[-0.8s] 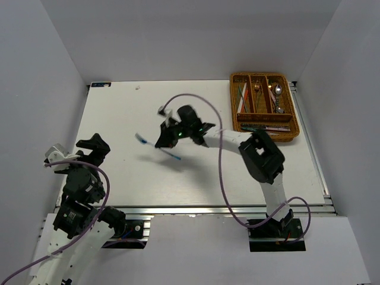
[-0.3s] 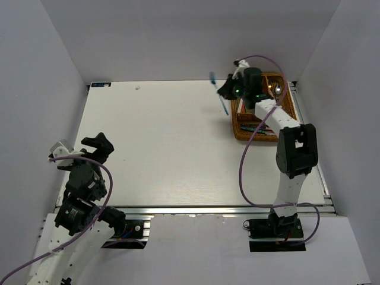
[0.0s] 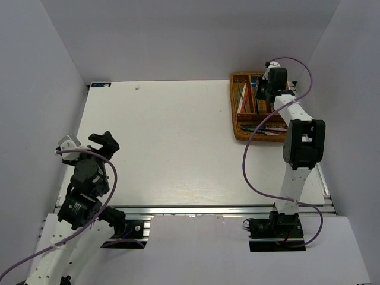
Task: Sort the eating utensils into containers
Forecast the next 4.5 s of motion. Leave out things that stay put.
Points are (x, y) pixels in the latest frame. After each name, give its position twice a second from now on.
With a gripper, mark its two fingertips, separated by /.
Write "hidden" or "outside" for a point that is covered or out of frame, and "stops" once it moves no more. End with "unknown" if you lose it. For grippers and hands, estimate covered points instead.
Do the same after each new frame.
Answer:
robot's left gripper: (90, 144)/(107, 131) (98, 141)/(117, 130) (101, 140)/(121, 130) (103, 140)/(122, 130) (105, 140)/(124, 131) (106, 140)/(125, 131) (107, 135)/(127, 126) (96, 128)/(117, 117) (93, 148)/(112, 137) (95, 148)/(115, 137)
robot's right gripper: (255, 93)/(255, 93) (252, 93)/(266, 95) (255, 83)/(272, 85) (257, 99)/(261, 99) (257, 107)/(259, 107) (256, 110)/(259, 110) (261, 87)/(273, 88) (265, 123)/(286, 125) (258, 137)/(279, 138) (257, 139)/(277, 140)

